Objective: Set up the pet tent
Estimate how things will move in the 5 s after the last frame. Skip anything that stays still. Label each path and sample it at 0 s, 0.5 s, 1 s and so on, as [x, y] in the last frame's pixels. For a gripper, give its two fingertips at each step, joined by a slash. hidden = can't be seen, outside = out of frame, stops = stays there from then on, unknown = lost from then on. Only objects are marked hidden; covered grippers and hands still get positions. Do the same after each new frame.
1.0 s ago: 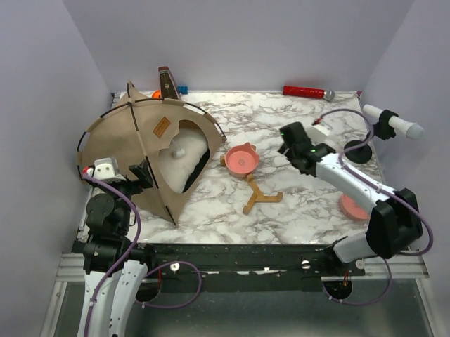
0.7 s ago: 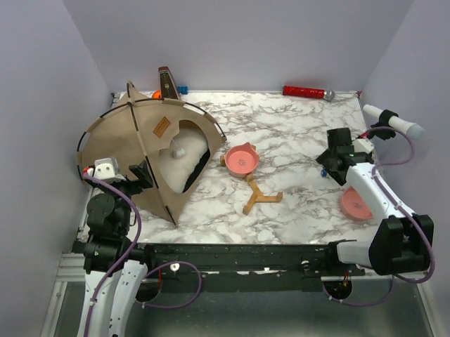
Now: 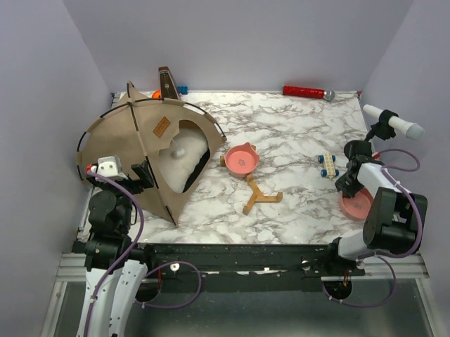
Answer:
pink pet bowl: [356, 204] [345, 199] [307, 183] [303, 182] [303, 182] [303, 182] [300, 180] [279, 173] [265, 180] [263, 189] [262, 191]
robot's right gripper: [341, 192]/[343, 195] [337, 182]/[337, 182] [302, 166]/[302, 166] [292, 156]/[296, 172] [289, 160]/[305, 172] [287, 183]/[300, 186] [290, 186]/[290, 186] [272, 164]/[272, 164] [246, 181]/[246, 181] [247, 188]/[247, 188] [246, 194]/[246, 194]

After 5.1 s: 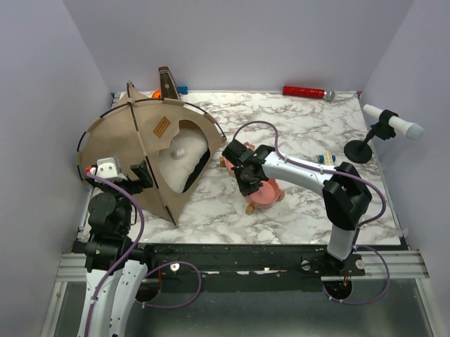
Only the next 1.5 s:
robot's left gripper: [115, 165]/[143, 160] [113, 165]/[141, 160] [107, 168]/[135, 160] [104, 169]/[132, 160]
robot's right gripper: [245, 195]/[247, 194] [235, 191]/[253, 186] [253, 154]/[273, 153] [304, 128]/[325, 134]

